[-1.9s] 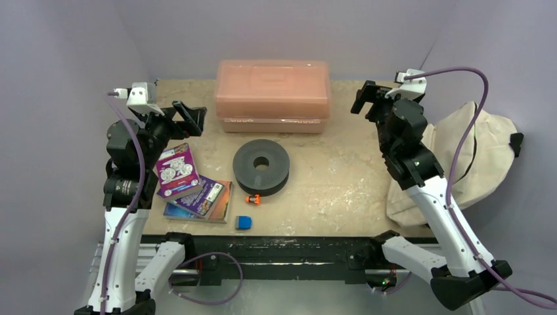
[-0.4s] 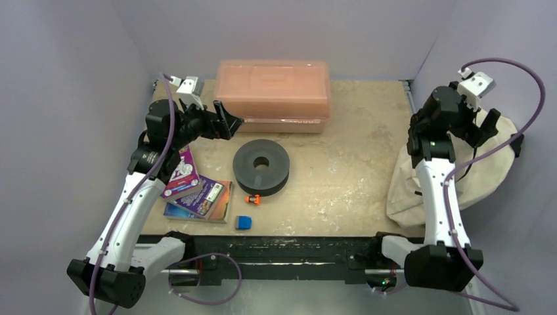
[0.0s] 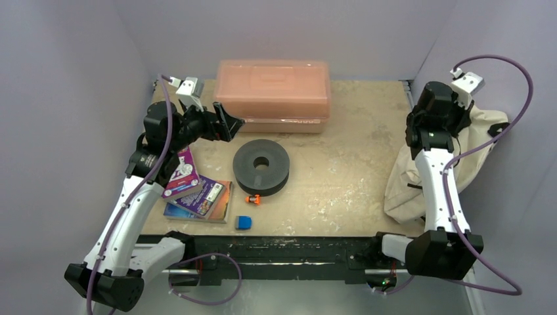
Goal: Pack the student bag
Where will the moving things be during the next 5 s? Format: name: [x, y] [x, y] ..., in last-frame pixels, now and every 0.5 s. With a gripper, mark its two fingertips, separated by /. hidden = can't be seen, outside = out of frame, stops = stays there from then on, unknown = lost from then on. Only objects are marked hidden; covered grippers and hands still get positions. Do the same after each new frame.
cream backpack: [442, 165] [397, 135] [373, 140] [362, 146] [359, 150] [357, 151] [353, 162] [370, 165] [407, 128] [378, 153] [369, 163]
robot's left gripper: [221, 116]/[244, 120] [223, 117]/[244, 122] [257, 127]/[273, 133] [306, 152]/[324, 155] [331, 158]/[338, 155] [334, 156]/[334, 156] [337, 147]/[337, 147] [323, 145]/[343, 151] [297, 151]/[317, 161] [304, 170]/[322, 174] [311, 172]/[327, 173]
robot's right gripper: [469, 121]/[469, 121] [406, 97]/[406, 97] [382, 100]/[382, 100] [364, 108]/[364, 108] [359, 113]/[359, 113] [372, 118]/[394, 123] [382, 150]/[385, 151] [402, 151]/[402, 151] [421, 100]/[421, 100] [345, 169]/[362, 180] [341, 175]/[356, 175]

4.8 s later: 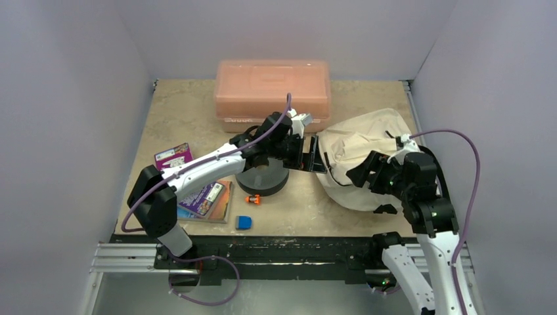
cream backpack: [369, 161] [368, 168] [367, 172] [366, 172] [366, 172] [366, 172] [366, 172] [366, 172] [366, 171] [363, 165] [366, 164]
robot's left gripper: [309, 169]/[326, 172] [313, 174]/[327, 173] [313, 173]/[325, 172] [297, 168]/[312, 166] [292, 169]/[307, 168] [293, 172]/[308, 170] [307, 178]/[321, 169] [318, 170]/[327, 162] [323, 162]/[323, 162] [319, 158]/[319, 158] [303, 159]/[313, 154]
robot's right gripper: [348, 172]/[365, 177] [355, 168]/[369, 171] [331, 180]/[339, 184] [321, 161]/[334, 162] [320, 172]/[331, 171] [325, 169]/[325, 169] [326, 166]/[326, 166] [326, 167]/[326, 167] [335, 171]/[335, 171] [372, 177]/[372, 177] [384, 169]/[384, 169]

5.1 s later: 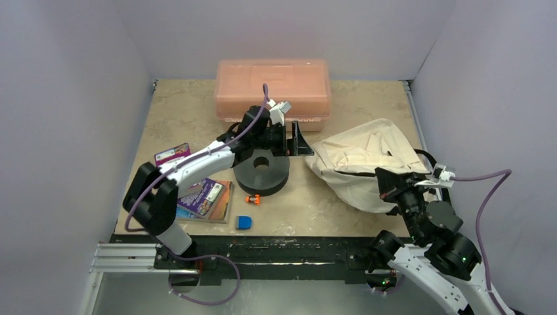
cream backpack: [367, 164] [366, 168] [363, 168] [357, 167] [352, 169] [348, 170] [343, 176] [334, 188] stops
robot's left gripper: [299, 154]/[314, 154] [336, 155]/[346, 171] [345, 166]/[346, 167] [321, 170]/[321, 170] [316, 162]/[327, 183] [359, 165]/[367, 186] [348, 182]/[348, 182] [325, 192]/[325, 192] [335, 197]/[335, 197] [333, 194]/[334, 208] [289, 172]/[298, 188]
robot's right gripper: [377, 168]/[377, 168] [362, 166]/[362, 166] [362, 165]/[362, 165] [407, 177]/[407, 177] [394, 173]/[394, 173] [377, 169]/[377, 169] [382, 169]/[382, 169] [390, 176]/[390, 176] [389, 165]/[399, 172] [336, 153]/[357, 157] [305, 173]/[326, 169]

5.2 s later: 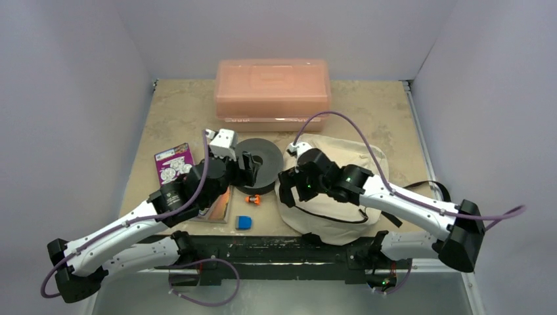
cream backpack: [334, 189] [337, 188] [344, 185] [356, 180] stops
robot's left gripper: [240, 159]/[260, 164] [251, 185]/[268, 184] [309, 174]/[323, 172] [306, 162]/[322, 161] [255, 144]/[272, 147] [166, 175]/[189, 159] [140, 173]/[157, 152] [151, 170]/[166, 153] [162, 167]/[173, 153] [171, 167]/[176, 158] [170, 152]/[171, 149]
robot's right gripper: [283, 198]/[302, 189] [311, 191]/[311, 191] [327, 170]/[327, 170] [349, 151]/[349, 151] [357, 146]/[359, 146] [288, 156]/[309, 148] [255, 172]/[271, 160] [267, 184]/[279, 164] [272, 193]/[280, 169] stops

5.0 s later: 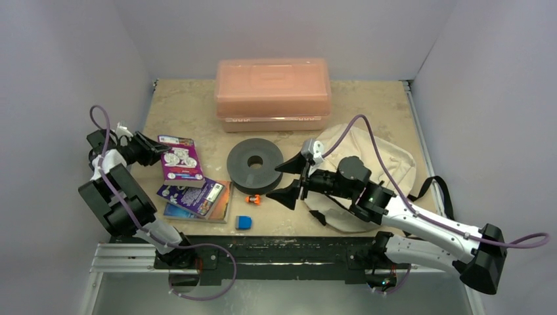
magenta storybook: [181, 161] [203, 156] [214, 167] [216, 173] [226, 173] [247, 164] [269, 155] [277, 153] [275, 155] [258, 152] [242, 154]
robot's left gripper: [170, 151]/[171, 148] [188, 146]/[190, 142] [201, 164]/[203, 159] [204, 166]/[205, 161] [203, 170]/[213, 151] [214, 143]/[226, 139] [234, 152]/[242, 160] [247, 154]/[248, 166] [252, 150]/[254, 156] [246, 149]/[248, 150] [217, 158]/[221, 157]
robot's right gripper: [267, 193]/[276, 170] [264, 183]/[280, 164] [231, 193]/[244, 165] [221, 193]/[235, 174] [247, 185]/[251, 180] [291, 157]/[293, 155] [300, 152]/[298, 152] [300, 158]/[298, 157] [297, 160]/[295, 159] [288, 143]/[293, 142] [295, 185]/[315, 169]

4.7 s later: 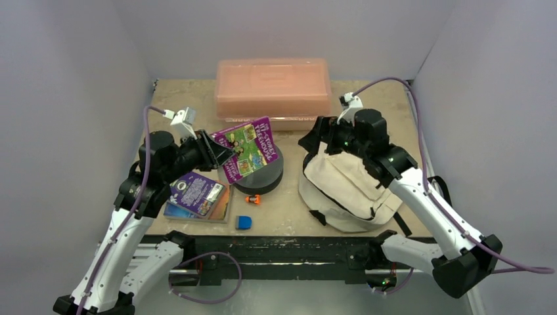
cream backpack: [357, 179] [357, 179] [357, 179] [354, 178] [351, 177] stops
magenta storybook: [245, 150] [239, 157] [238, 163] [252, 167] [279, 176] [306, 176] [329, 170] [339, 167] hidden hidden [346, 172]
robot's left gripper: [231, 151]/[234, 151] [217, 160]/[221, 159] [223, 163]/[227, 162] [234, 166]/[238, 165] [261, 174]/[262, 172] [293, 183]/[296, 181] [318, 176]/[320, 174] [339, 168]/[342, 166] [347, 164]/[352, 161] [335, 175]/[350, 163] [325, 177]/[344, 162]
robot's right gripper: [300, 142]/[320, 139] [308, 186]/[321, 174] [318, 178]/[320, 177] [324, 172]/[324, 172] [332, 146]/[332, 146] [327, 146]/[327, 146] [325, 145]/[325, 145] [328, 143]/[328, 143] [335, 143]/[335, 143] [339, 142]/[339, 142] [341, 142]/[341, 142]

